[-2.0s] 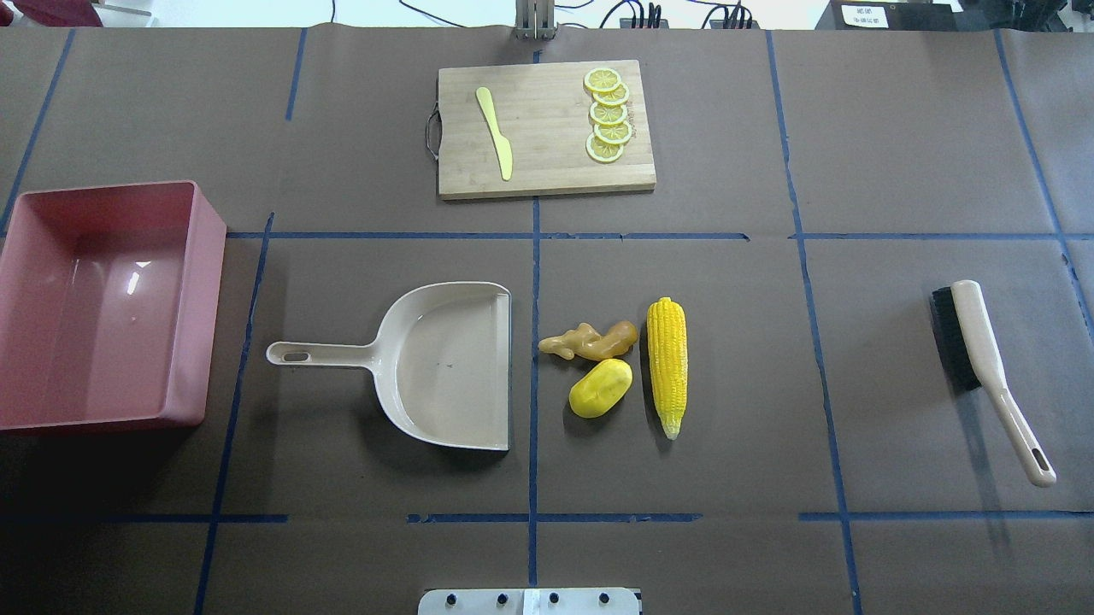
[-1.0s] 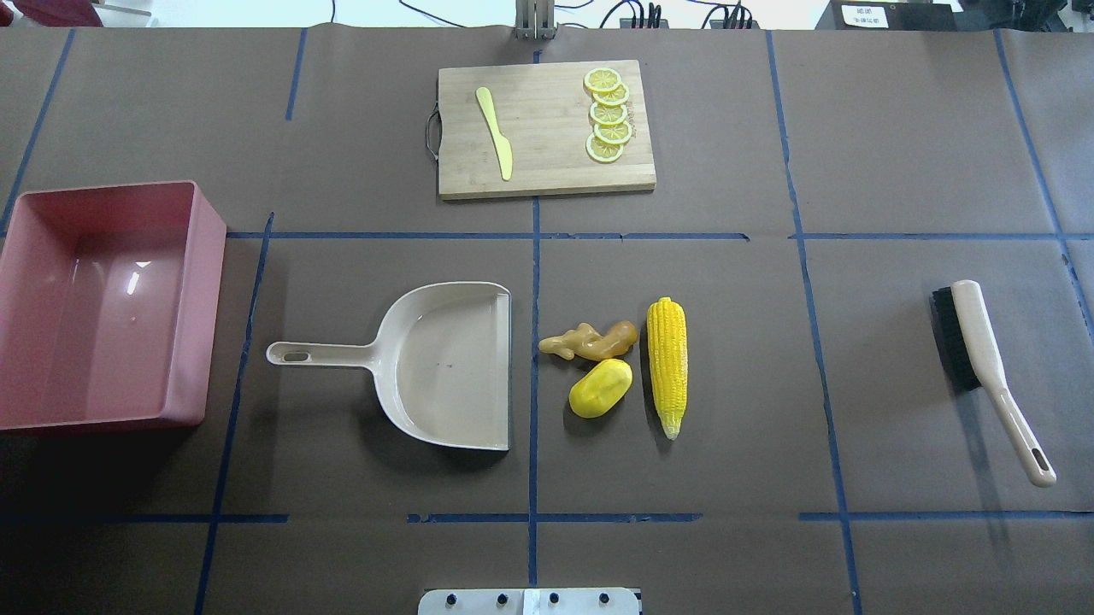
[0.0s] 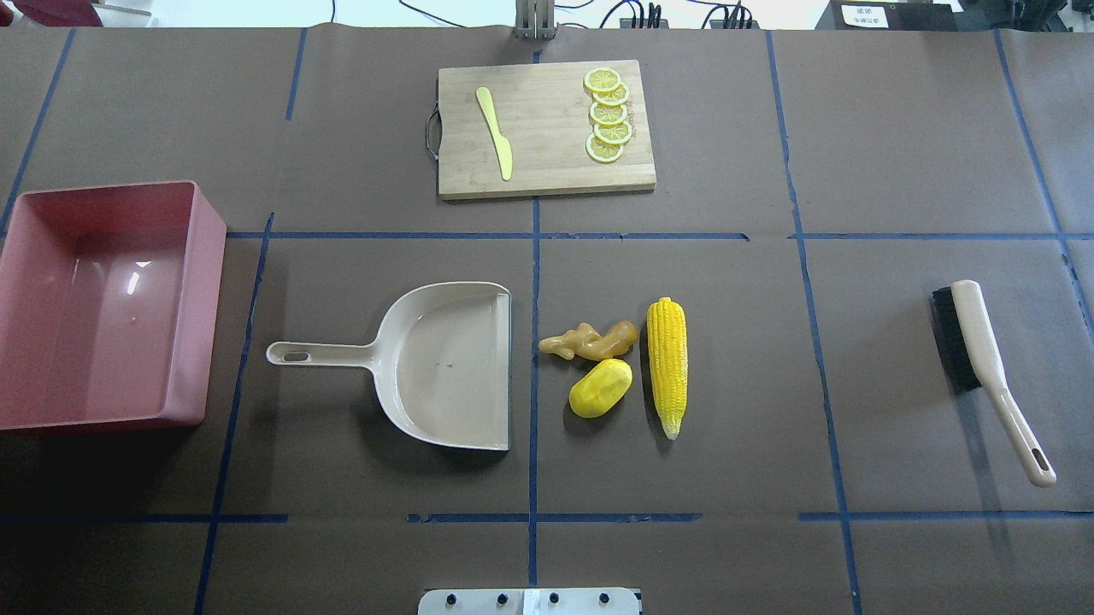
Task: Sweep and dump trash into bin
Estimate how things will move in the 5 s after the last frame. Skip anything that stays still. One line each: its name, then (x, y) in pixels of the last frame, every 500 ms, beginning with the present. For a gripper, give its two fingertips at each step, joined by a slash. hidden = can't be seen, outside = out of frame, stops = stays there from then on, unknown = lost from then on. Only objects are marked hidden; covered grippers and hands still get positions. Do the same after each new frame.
robot's left gripper: outside outside outside (21, 166)/(66, 208) (117, 193)/(152, 244) (199, 245)/(222, 305) (290, 288)/(297, 355) (329, 303)/(326, 371) (333, 307)/(328, 374) stops
robot's right gripper: outside outside outside outside outside outside outside outside (1076, 269)/outside (1055, 318)/outside (1004, 374)/(1077, 386)

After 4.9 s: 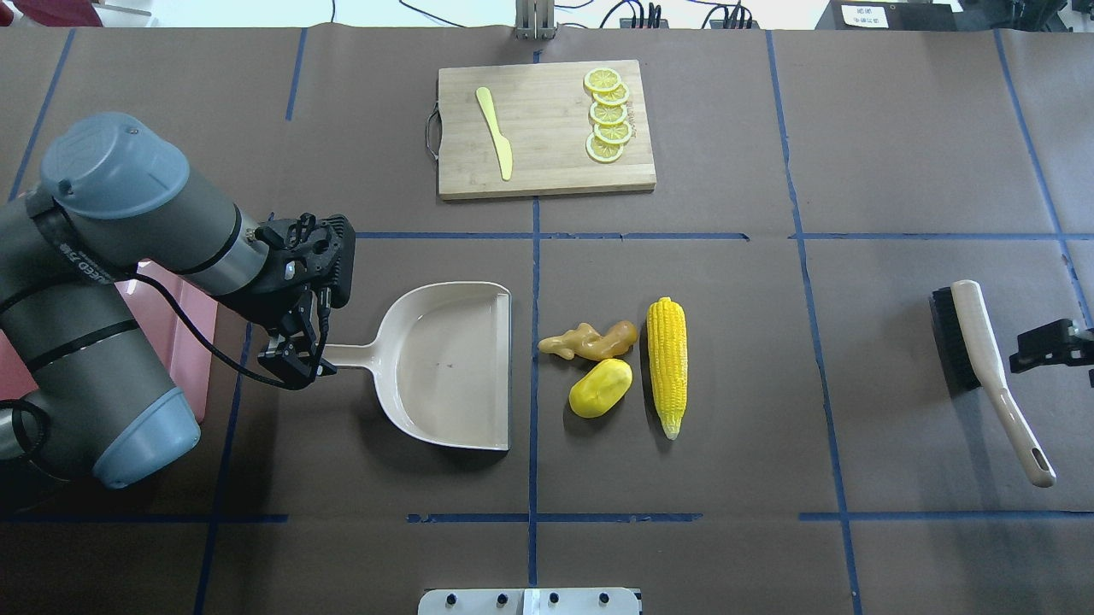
beige brush with black bristles: (986, 371) (986, 371) (986, 371) (986, 371) (986, 371) (986, 364) (985, 356) (985, 348) (962, 327) (943, 313) (937, 307)
robot's left gripper: (338, 305)/(331, 372) (339, 305)/(331, 371) (339, 305)/(331, 371) (339, 304)/(332, 371) (339, 304)/(331, 371) (339, 303)/(332, 370) (339, 303)/(332, 370) (323, 312)/(316, 378) (327, 303)/(321, 366) (330, 309)/(324, 371) (331, 327)/(324, 389)
robot's right gripper: (1014, 367)/(1087, 379) (978, 400)/(1046, 409) (966, 417)/(1032, 425) (982, 431)/(1044, 439) (981, 443)/(1023, 447) (983, 446)/(1016, 449) (989, 447)/(1008, 449) (983, 430)/(1003, 432) (956, 408)/(976, 410) (935, 394)/(956, 396) (930, 390)/(950, 392)

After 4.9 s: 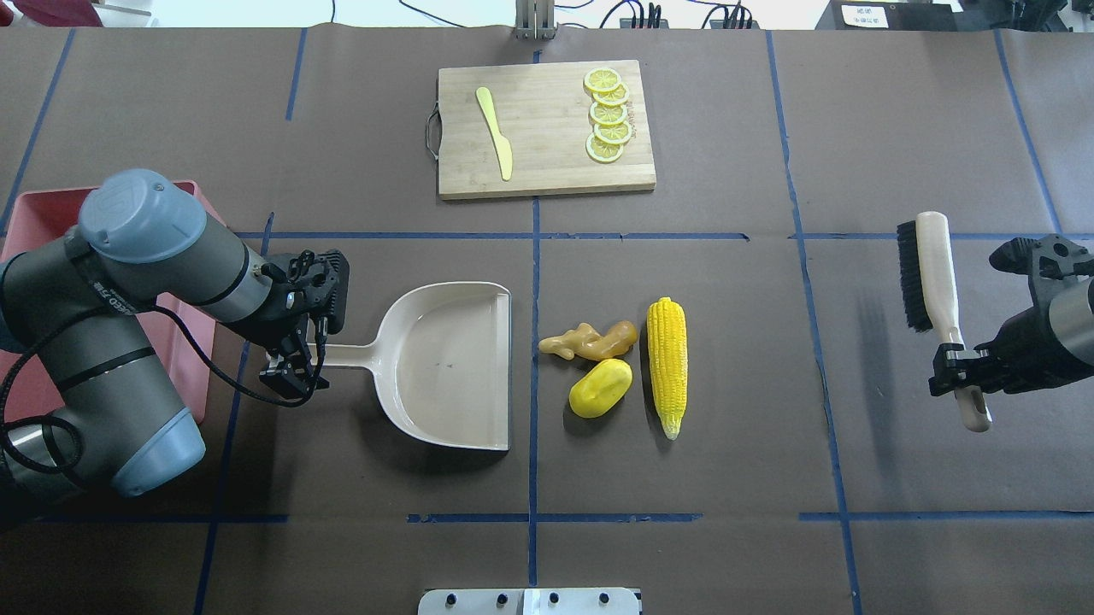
beige dustpan: (421, 364) (420, 365) (419, 366) (419, 367) (426, 368) (434, 369) (440, 373) stops
beige brush with black bristles: (938, 307) (928, 304) (919, 300) (909, 296) (855, 317) (796, 340) (767, 370) (732, 379) (692, 392) (652, 405) (610, 411)
ginger root: (590, 342) (590, 342) (590, 342) (590, 342) (590, 342) (590, 342) (590, 342) (590, 342) (570, 348) (547, 356) (518, 363)
yellow toy potato: (600, 388) (600, 388) (600, 388) (600, 388) (600, 388) (600, 388) (600, 388) (600, 388) (590, 392) (574, 400) (545, 411)
yellow corn cob: (667, 366) (667, 366) (667, 366) (667, 366) (667, 366) (667, 366) (667, 366) (667, 366) (643, 369) (616, 374) (577, 381)
robot's left gripper: (332, 324)/(324, 386) (332, 346)/(324, 404) (331, 365)/(325, 402) (330, 366)/(327, 388) (318, 368)/(316, 390) (341, 364)/(340, 387) (347, 370)/(345, 392) stops
robot's right gripper: (931, 390)/(951, 393) (919, 383)/(940, 386) (914, 381)/(934, 383) (902, 380)/(922, 382) (839, 382)/(860, 383) (797, 422)/(818, 421) (773, 448)/(794, 446) (740, 456)/(760, 453) (705, 470)/(725, 467) (655, 483)/(675, 481) (607, 492)/(627, 490)

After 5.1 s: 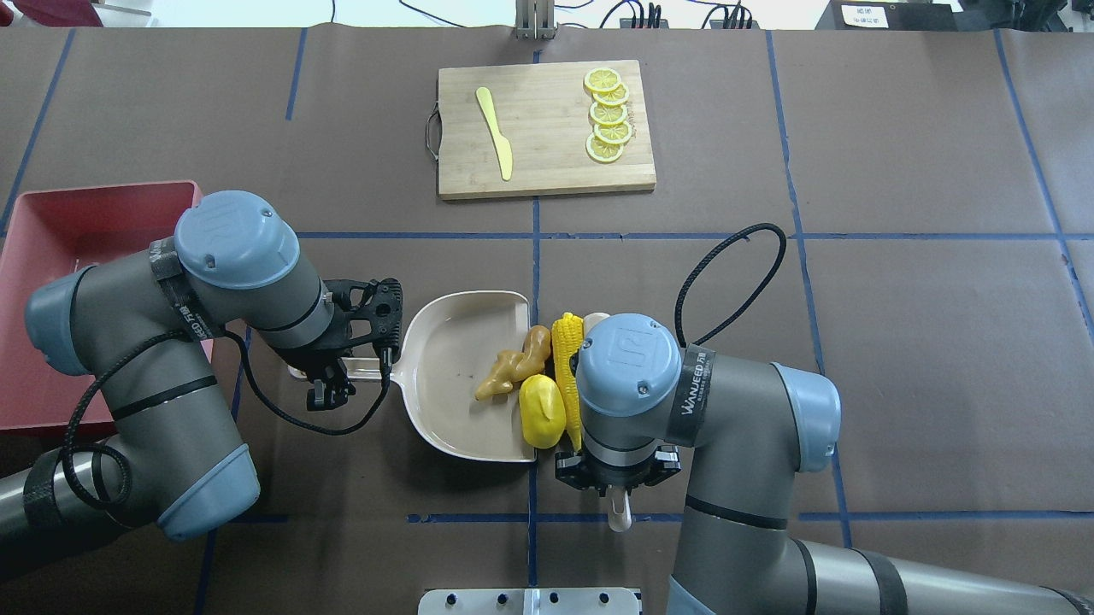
beige dustpan: (444, 374) (444, 374) (444, 374) (446, 375) (449, 376) (453, 377) (459, 382) (464, 390) (466, 397) (468, 401) (472, 391)
beige brush with black bristles: (605, 412) (573, 415) (536, 411) (519, 403) (525, 391) (531, 380) (537, 367) (565, 335) (603, 301) (628, 282) (636, 275)
ginger root: (515, 364) (475, 378) (448, 371) (437, 366) (442, 366) (448, 366) (454, 371) (456, 381) (460, 387) (463, 389) (468, 381)
yellow toy potato: (542, 412) (511, 419) (476, 417) (460, 415) (466, 416) (473, 417) (478, 421) (480, 431) (484, 437) (487, 440) (491, 431)
yellow corn cob: (573, 381) (541, 389) (503, 386) (486, 383) (494, 380) (502, 378) (507, 386) (510, 395) (515, 401) (521, 404) (526, 395)
robot's left gripper: (351, 371)/(350, 394) (351, 372)/(350, 395) (351, 373)/(349, 395) (353, 373)/(351, 395) (352, 373)/(350, 396) (362, 371)/(359, 394) (371, 380)/(368, 401) (372, 390)/(369, 411) (377, 396)/(375, 417) (381, 393)/(378, 414) (384, 388)/(381, 409)
robot's right gripper: (604, 492)/(624, 491) (574, 498)/(594, 497) (524, 492)/(544, 491) (504, 484)/(525, 483) (506, 475)/(527, 474) (521, 462)/(542, 462) (525, 452)/(547, 452) (541, 431)/(564, 432) (588, 386)/(611, 389) (609, 373)/(632, 376) (615, 367)/(638, 370)

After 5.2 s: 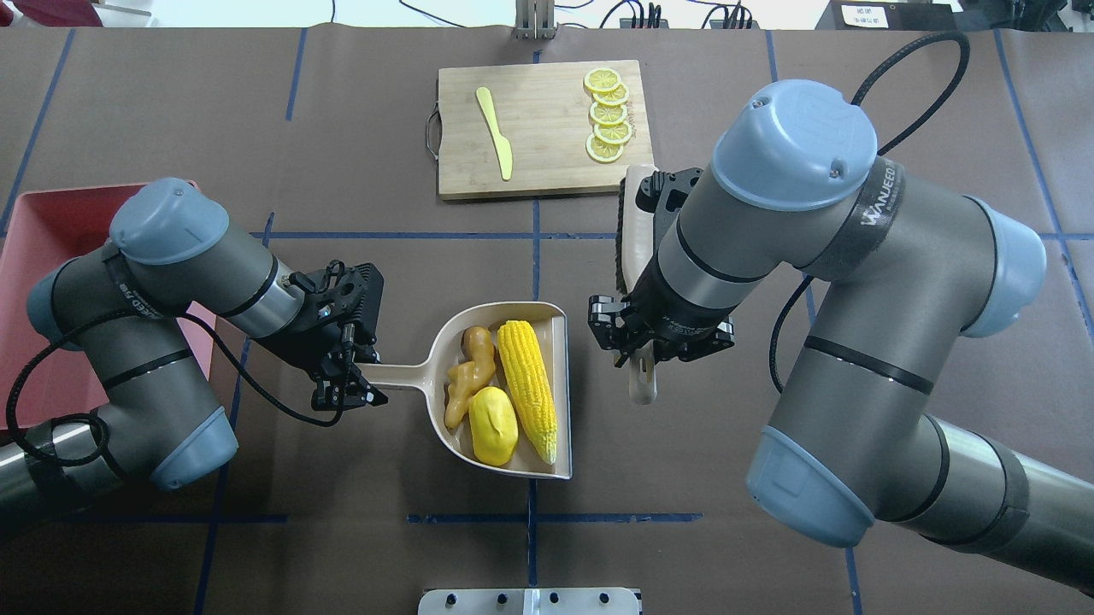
beige dustpan: (473, 386) (454, 319) (416, 261) (335, 224) (227, 203) (118, 192) (20, 184) (0, 183) (0, 200) (0, 228) (0, 250)
beige brush with black bristles: (639, 272) (664, 240) (686, 213) (703, 195) (735, 180) (799, 170) (872, 201) (924, 245) (953, 296) (968, 324) (969, 331)
ginger root: (470, 376) (449, 314) (408, 261) (326, 226) (213, 207) (105, 199) (14, 192) hidden hidden hidden hidden
yellow toy potato: (492, 425) (474, 360) (437, 304) (357, 264) (250, 243) (142, 234) (42, 229) (1, 231) hidden hidden (0, 298)
yellow corn cob: (528, 389) (506, 323) (466, 263) (386, 219) (279, 195) (174, 179) (72, 173) (4, 178) (1, 202) (2, 233) (8, 257)
robot's left gripper: (387, 382)/(384, 403) (374, 334)/(372, 355) (333, 273)/(333, 294) (251, 249)/(252, 270) (112, 249)/(113, 271) (1, 242)/(2, 264) outside outside outside outside outside
robot's right gripper: (618, 363)/(641, 366) (638, 338)/(662, 342) (658, 304)/(681, 309) (671, 286)/(695, 292) (686, 273)/(710, 279) (756, 253)/(780, 258) (859, 302)/(885, 303) (915, 345)/(941, 346) (961, 397)/(988, 397) (972, 420)/(998, 420) (973, 422)/(1000, 423)

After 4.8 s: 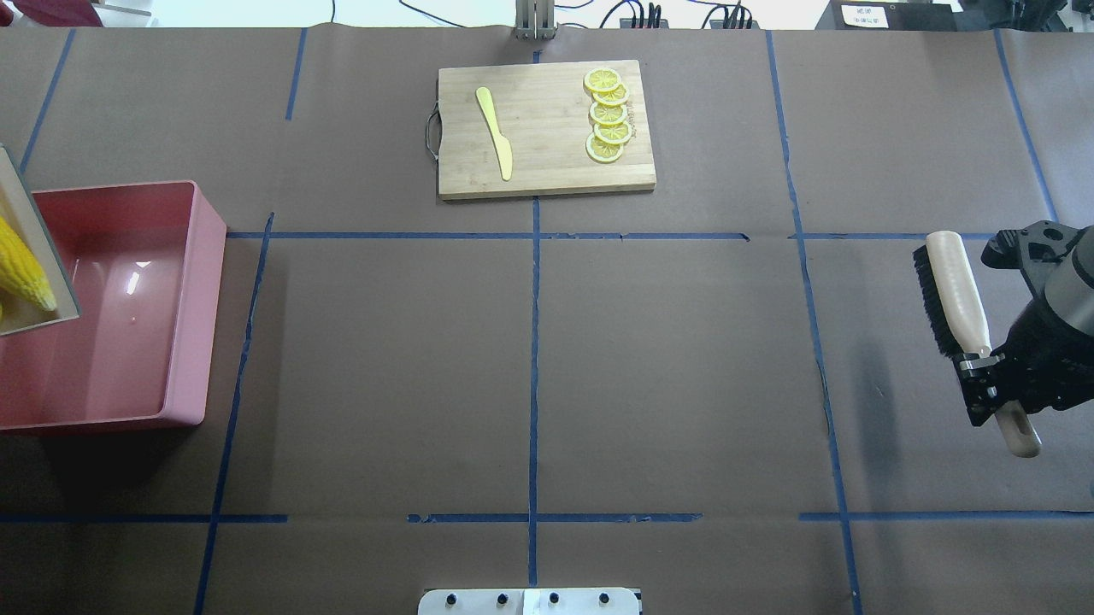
beige dustpan: (0, 248) (0, 253) hidden hidden hidden hidden (9, 191) (91, 218) (173, 246) (248, 269) (305, 283)
beige brush with black bristles: (969, 330) (969, 331) (969, 331) (969, 331) (973, 334) (982, 341) (991, 349) (987, 352) stops
ginger root: hidden hidden (38, 302) (107, 315) (117, 326) stops
yellow toy potato: (0, 294) (10, 308) (75, 342) (101, 391) stops
yellow corn cob: (3, 253) (24, 263) (98, 281) (125, 276) stops
robot's left gripper: outside outside outside outside outside outside outside outside (39, 262)/(43, 293) (106, 269)/(109, 298) (180, 268)/(181, 296)
robot's right gripper: (973, 422)/(999, 422) (974, 422)/(1000, 423) (973, 422)/(999, 423) (972, 422)/(998, 423) (975, 423)/(1001, 424) (990, 432)/(1016, 432) (994, 433)/(1017, 434) (995, 433)/(1016, 435) (990, 433)/(1011, 435) (976, 431)/(1022, 436) (966, 417)/(1037, 425)

